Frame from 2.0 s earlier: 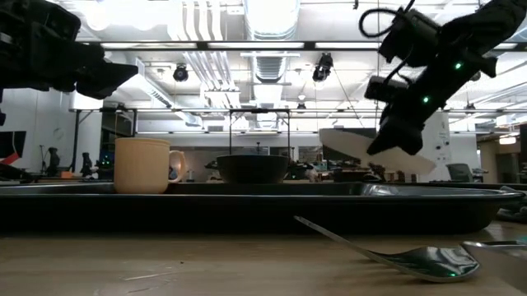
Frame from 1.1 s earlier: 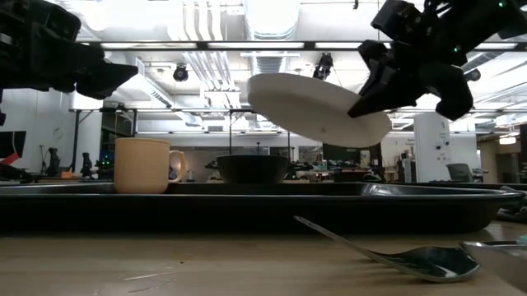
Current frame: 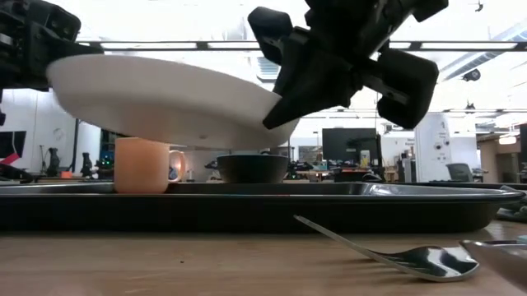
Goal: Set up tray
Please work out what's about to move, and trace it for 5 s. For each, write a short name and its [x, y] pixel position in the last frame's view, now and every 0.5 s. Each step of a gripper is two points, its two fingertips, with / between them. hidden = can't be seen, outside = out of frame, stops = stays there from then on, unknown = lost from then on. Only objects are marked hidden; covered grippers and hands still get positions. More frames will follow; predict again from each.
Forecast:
white plate: [173, 103] [130, 125] [112, 151] [111, 157] [109, 166] [110, 182] [111, 196] stops
robot's right gripper: [264, 125]/[264, 125] [237, 170]/[237, 170] [224, 174]/[224, 174] [223, 175]/[223, 175] [216, 169]/[214, 168] [217, 170]/[204, 160] [226, 159]/[209, 146] [265, 135]/[253, 126] [264, 148]/[256, 141] [267, 149]/[261, 144] [266, 155]/[261, 151]

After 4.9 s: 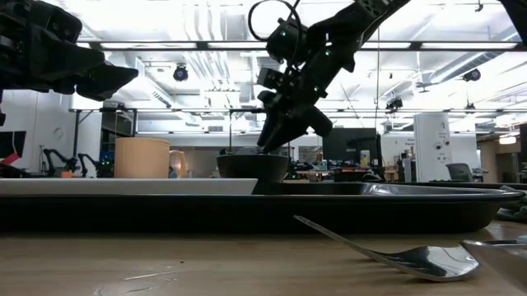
dark bowl: [253, 171] [254, 167] [255, 164] [255, 146] [237, 116] [218, 83] [213, 88] [183, 121] [149, 150] [137, 149] [130, 146]
robot's right gripper: [264, 152]/[259, 147] [264, 168]/[260, 164] [263, 164]/[263, 164] [263, 137]/[263, 137] [253, 105]/[253, 105] [250, 65]/[250, 65] [255, 70]/[255, 70] [217, 105]/[217, 105] [191, 126]/[191, 126] [174, 136]/[174, 136] [173, 129]/[173, 129]

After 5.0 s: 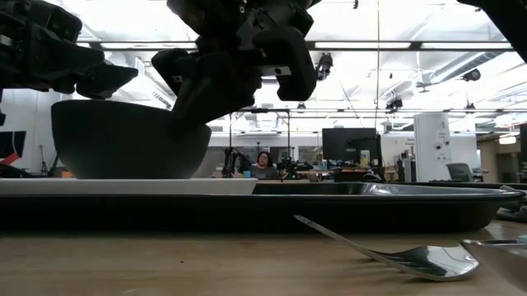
dark bowl: [130, 146] [124, 154] [118, 155] stops
robot's left gripper: [135, 74]/[109, 62] [135, 74]/[109, 62] [135, 74]/[109, 62] [134, 74]/[109, 62] [135, 74]/[109, 62] [135, 74]/[109, 62] [135, 74]/[109, 63] [134, 74]/[109, 65] [134, 79]/[108, 69] [134, 78]/[109, 70] [134, 75]/[109, 74]
robot's right gripper: [173, 129]/[173, 129] [173, 127]/[166, 126] [163, 133]/[153, 130] [181, 141]/[170, 139] [179, 128]/[169, 126] [199, 105]/[189, 105] [255, 106]/[247, 110] [330, 118]/[319, 125] [345, 64]/[330, 78] [379, 90]/[364, 101] outside

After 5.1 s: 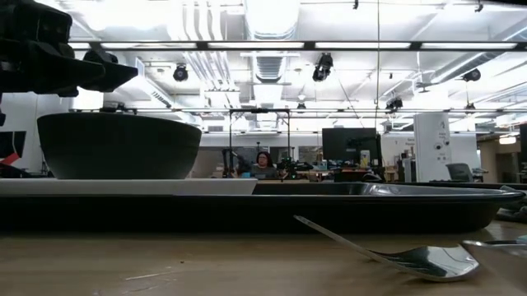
gray cloth napkin: [515, 207] [515, 207] [515, 207] [515, 207] [515, 207] [515, 201] [510, 183] [505, 176] [483, 130] [439, 101] [366, 98]
robot's right gripper: outside outside outside outside outside outside outside outside outside [450, 44]/[450, 44] [363, 37]/[363, 37]

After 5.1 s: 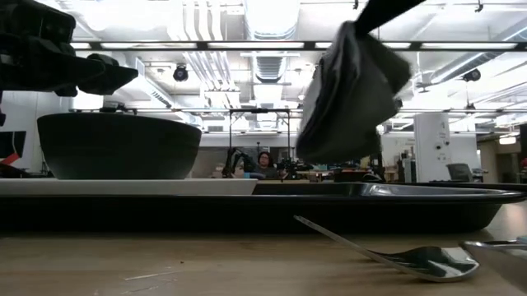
gray cloth napkin: [350, 99] [335, 114] [320, 129] [313, 146] [311, 162] [319, 169] [324, 176] [327, 182] [326, 188] [333, 194] [358, 197]
robot's left gripper: [134, 75]/[109, 72] [135, 80]/[109, 77] [135, 82]/[109, 79] stops
robot's right gripper: [347, 41]/[347, 41] [325, 67]/[325, 67] [326, 106]/[326, 106] [306, 80]/[306, 80] [311, 122]/[311, 122] [321, 134]/[320, 134] [339, 147]/[331, 148] [335, 108]/[324, 121] [333, 148]/[323, 155] [334, 217]/[320, 215] [369, 198]/[343, 202]

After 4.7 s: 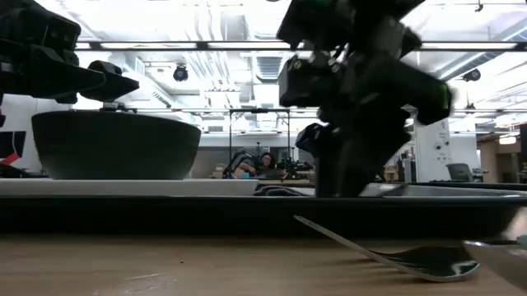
dark bowl: [116, 154] [115, 153] [115, 153] [115, 153] [115, 153] [115, 153] [116, 153] [119, 154] [125, 155] stops
gray cloth napkin: [342, 197] [363, 197] stops
robot's right gripper: [347, 211]/[326, 213] [365, 200]/[341, 203] [351, 148]/[330, 159] [470, 95]/[410, 130] outside/[523, 146] outside outside outside/[502, 216] outside/[513, 223] outside outside

